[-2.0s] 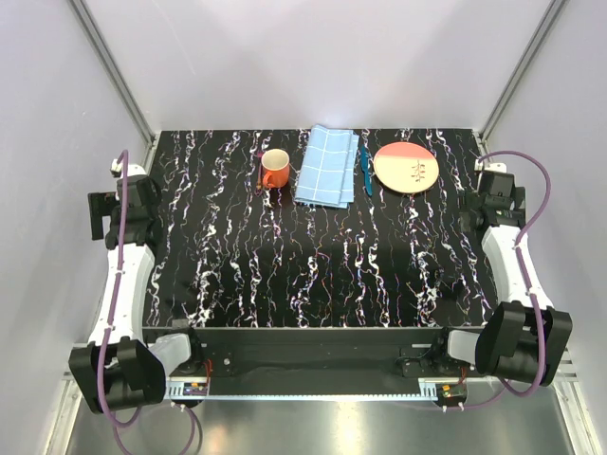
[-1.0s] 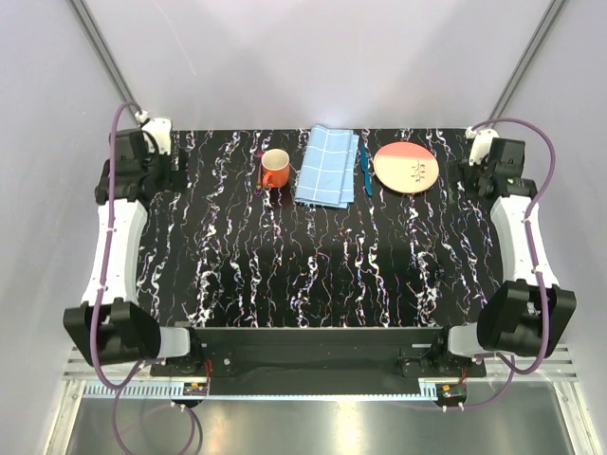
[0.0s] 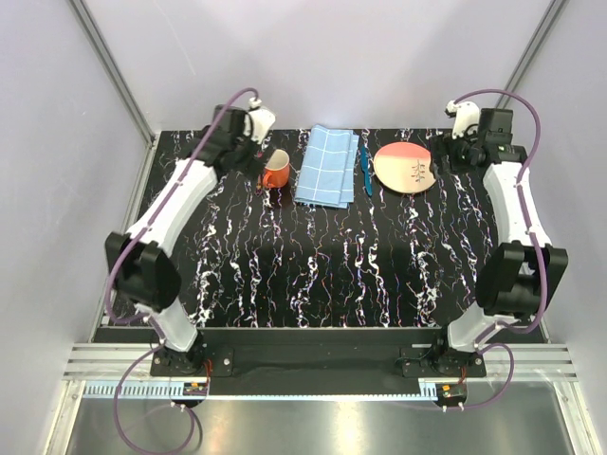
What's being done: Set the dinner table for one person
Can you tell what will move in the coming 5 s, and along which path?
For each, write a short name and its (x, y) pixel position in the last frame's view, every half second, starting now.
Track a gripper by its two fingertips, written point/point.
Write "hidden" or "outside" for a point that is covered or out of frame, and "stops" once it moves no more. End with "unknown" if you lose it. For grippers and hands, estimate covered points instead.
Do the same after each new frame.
robot's left gripper: (228, 148)/(256, 168) (283, 139)/(304, 162) (305, 170)/(319, 195) (320, 189)/(330, 216) (318, 187)/(324, 212) (320, 195)/(321, 211) (320, 207)/(320, 210) (320, 213)/(320, 213) (323, 188)/(324, 204) (322, 188)/(321, 206) (322, 201)/(322, 201)
robot's right gripper: (431, 169)/(461, 160) (424, 177)/(453, 163) (423, 175)/(451, 163) (420, 171)/(449, 160) (416, 168)/(445, 159) (415, 165)/(443, 157) stops

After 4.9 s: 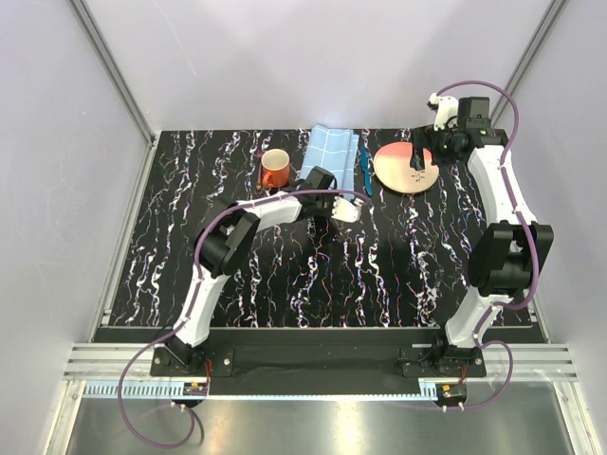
blue checked cloth: (326, 167) (324, 176) (322, 187) (333, 204) (333, 225) (333, 226) (333, 226) (333, 226) (333, 226) (333, 226) (327, 220)
robot's left gripper: (322, 199)/(322, 202) (318, 208)/(318, 208) (319, 212)/(319, 213) (331, 227)/(331, 227) (337, 227)/(333, 241) (330, 204)/(332, 211) (316, 219)/(320, 223) (332, 211)/(344, 219) (339, 232)/(350, 240) (345, 236)/(346, 238) (335, 226)/(335, 226)
robot's right gripper: (412, 164)/(440, 158) (412, 165)/(440, 158) (411, 161)/(439, 154) (411, 164)/(440, 156) (413, 166)/(442, 157) (412, 169)/(440, 162) (409, 185)/(437, 179) (421, 197)/(451, 185) (418, 197)/(448, 186) (416, 187)/(446, 177) (412, 189)/(442, 179)

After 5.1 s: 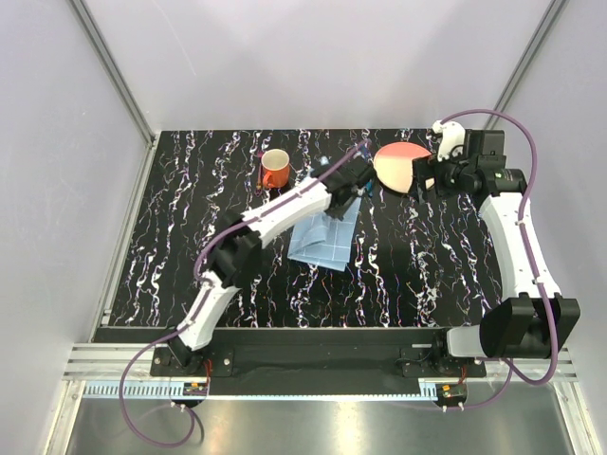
blue checked cloth: (325, 218) (323, 218) (318, 224) (307, 239) (294, 246) (284, 248) stops
robot's left gripper: (328, 212)/(328, 212) (310, 190)/(310, 190) (295, 202)/(295, 202) (284, 231)/(284, 231) (263, 233)/(268, 239) (240, 229)/(252, 242) (251, 226)/(256, 235) (242, 227)/(246, 236) (208, 216)/(217, 223) (196, 212)/(206, 217) (187, 193)/(199, 198)
robot's right gripper: (410, 192)/(439, 182) (401, 201)/(428, 189) (387, 211)/(412, 197) (385, 211)/(410, 195) (387, 210)/(411, 194) (383, 216)/(406, 201) (365, 222)/(383, 213) (354, 226)/(368, 209) (341, 235)/(350, 210) (328, 243)/(333, 218) (330, 250)/(336, 225)

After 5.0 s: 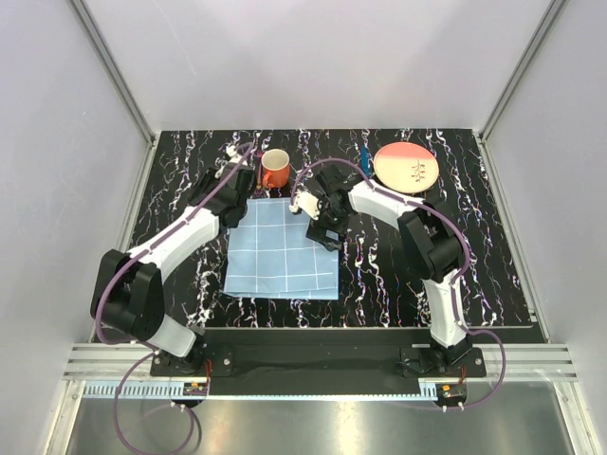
robot's left gripper: (188, 195)/(199, 200) (185, 180)/(197, 185) (184, 179)/(196, 184) (192, 197)/(199, 201) (222, 228)/(227, 236) (246, 255)/(247, 268) (260, 273)/(258, 291) (255, 286)/(254, 304) (258, 279)/(257, 296) (260, 279)/(260, 292) (260, 284)/(260, 284)
robot's right gripper: (330, 249)/(335, 225) (331, 250)/(338, 226) (347, 250)/(357, 227) (359, 248)/(371, 226) (366, 238)/(377, 214) (373, 232)/(384, 205) (377, 226)/(388, 199) stops

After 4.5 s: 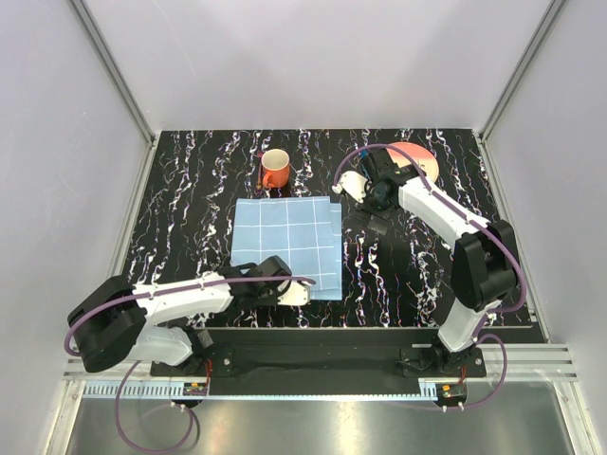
blue checked cloth: (286, 248) (286, 246) (286, 243) (286, 241) (267, 247) (255, 247) (257, 247) (290, 241) (325, 237) (357, 241) (344, 236)
robot's left gripper: (260, 280)/(260, 291) (260, 284)/(260, 284) (261, 259)/(261, 259) (249, 238)/(250, 238) (224, 231)/(224, 231) (206, 225)/(206, 225) (232, 238)/(232, 238) (279, 266)/(279, 266) (343, 267)/(343, 267) (367, 270)/(367, 270) (324, 256)/(328, 281)
robot's right gripper: (379, 229)/(391, 202) (379, 229)/(390, 202) (378, 229)/(390, 202) (378, 235)/(390, 208) (372, 244)/(380, 217) (367, 243)/(372, 215) (365, 235)/(371, 206) (376, 194)/(394, 167) (384, 197)/(404, 171) (392, 191)/(415, 168) (411, 188)/(438, 171)

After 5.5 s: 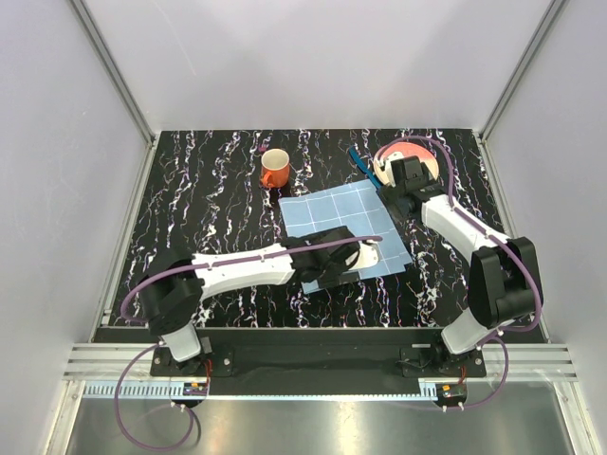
robot's left gripper: (323, 242)/(331, 272) (341, 233)/(349, 263) (334, 234)/(342, 263) (333, 231)/(342, 260) (332, 229)/(341, 258) (338, 235)/(345, 265) (345, 243)/(349, 273) (348, 251)/(349, 282) (350, 260)/(349, 291) (349, 265)/(349, 284) (349, 274)/(349, 274)
robot's right gripper: (404, 210)/(431, 194) (400, 232)/(427, 218) (398, 242)/(424, 232) (405, 240)/(431, 233) (403, 240)/(429, 236) (398, 240)/(421, 238) (394, 241)/(414, 241) stops

